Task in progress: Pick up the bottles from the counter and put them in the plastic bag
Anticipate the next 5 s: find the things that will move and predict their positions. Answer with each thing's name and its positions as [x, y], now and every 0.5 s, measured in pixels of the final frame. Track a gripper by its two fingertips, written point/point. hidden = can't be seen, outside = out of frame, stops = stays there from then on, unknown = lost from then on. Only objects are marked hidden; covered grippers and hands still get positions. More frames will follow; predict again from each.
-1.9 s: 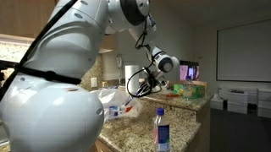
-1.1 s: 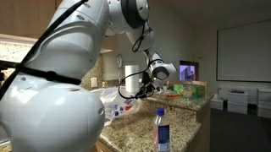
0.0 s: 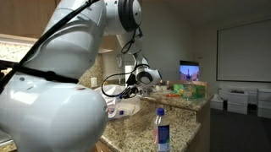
blue-capped water bottle: [116, 98] [122, 107] [120, 109] stops
gripper: [120, 98]/[121, 96] [118, 98]/[120, 94] [121, 95]/[123, 89] [134, 92]/[134, 86] [151, 84]/[145, 80] [162, 78]/[152, 78] [161, 79]/[152, 78] [166, 86]/[159, 86] [164, 94]/[160, 94] [158, 104]/[159, 103] [163, 109]/[165, 105]

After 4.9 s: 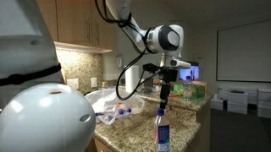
blue-capped water bottle: [161, 131] [161, 131] [161, 131] [162, 130] [158, 118] [142, 107] [131, 102] [123, 101] [119, 101] [115, 98] [109, 97]
white plastic bag: [114, 105] [114, 105] [114, 105] [114, 105] [114, 105] [114, 105] [114, 105] [114, 105] [113, 104] [111, 102] [109, 101]
gripper: [163, 108]/[165, 105] [162, 113]/[165, 110] [162, 116]/[163, 114] [162, 116]/[163, 114] [161, 104]/[163, 103] [148, 94]/[150, 92] [138, 95]/[140, 94] [132, 95]/[134, 94] [127, 97]/[128, 96] [124, 94]/[125, 93] [114, 94]/[116, 93]

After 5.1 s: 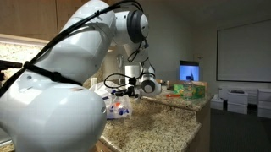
blue-capped water bottle: [107, 97] [103, 97] [104, 100] [104, 101] [106, 105] [112, 111] [117, 118] stops
gripper: [112, 94]/[113, 93] [106, 94]/[108, 93] [107, 97]/[108, 95] [111, 102]/[112, 101] [104, 98]/[105, 97] [103, 97]/[104, 96] [104, 98]/[106, 95] [113, 96]/[114, 94] [132, 95]/[131, 94] [132, 106]/[130, 106] [131, 107]/[130, 106]

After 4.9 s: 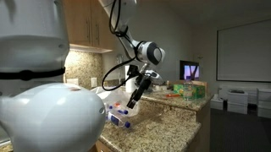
blue-capped water bottle: [116, 119] [116, 119] [116, 119] [116, 119] [116, 119] [115, 120] [113, 120] [112, 117] [110, 110] [105, 109] [102, 105]
gripper: [130, 108]/[129, 108] [129, 106]/[131, 102] [124, 110]/[127, 106] [121, 123]/[128, 118] [122, 123]/[130, 117] [120, 127]/[128, 120] [121, 128]/[125, 124] [122, 126]/[125, 123] [120, 116]/[124, 114] [113, 115]/[116, 112] [106, 110]/[108, 107]

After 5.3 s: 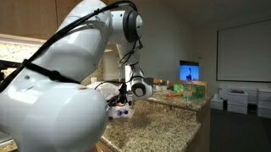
blue-capped water bottle: [101, 101] [109, 100] [117, 99] [115, 102] [111, 103] [105, 103] [102, 102] hidden hidden [108, 107] [109, 109]
gripper: [104, 105]/[105, 103] [108, 107]/[109, 105] [125, 105]/[126, 103] [129, 108]/[130, 107] [120, 107]/[121, 106] [112, 105]/[113, 104] [104, 105]/[105, 104] [106, 103]/[107, 101] [109, 103]/[110, 99] [117, 101]/[118, 99] [121, 97]/[123, 95]

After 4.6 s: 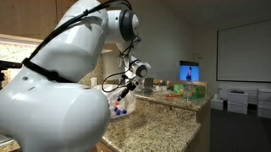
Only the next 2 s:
gripper: [118, 101]/[119, 98] [123, 95]/[124, 93] [132, 89]/[132, 88] [140, 80]/[133, 80] [138, 71]/[126, 74]

